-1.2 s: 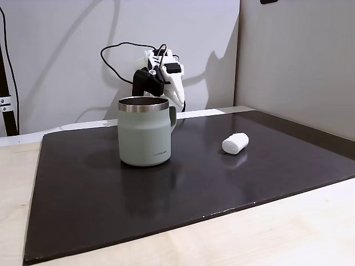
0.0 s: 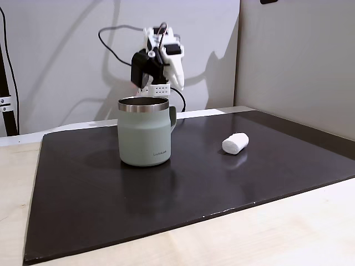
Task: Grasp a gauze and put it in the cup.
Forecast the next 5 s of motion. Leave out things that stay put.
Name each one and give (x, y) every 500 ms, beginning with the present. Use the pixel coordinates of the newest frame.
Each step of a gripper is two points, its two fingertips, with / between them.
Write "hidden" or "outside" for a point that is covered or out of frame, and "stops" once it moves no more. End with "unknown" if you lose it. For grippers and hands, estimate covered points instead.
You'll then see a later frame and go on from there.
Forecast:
white gauze roll: (235, 144) (235, 144) (235, 144) (235, 144) (235, 144) (234, 143) (231, 134) (221, 92) (172, 54) (126, 58) (136, 79)
white robot gripper: (182, 90)/(179, 88) (184, 82)/(181, 80) (206, 107)/(195, 104) (234, 124)/(209, 122) (252, 139)/(222, 136) (255, 147)/(228, 144) (240, 139)/(226, 136) (233, 99)/(220, 97) (188, 61)/(181, 60) (139, 64)/(137, 62) (150, 89)/(148, 86)

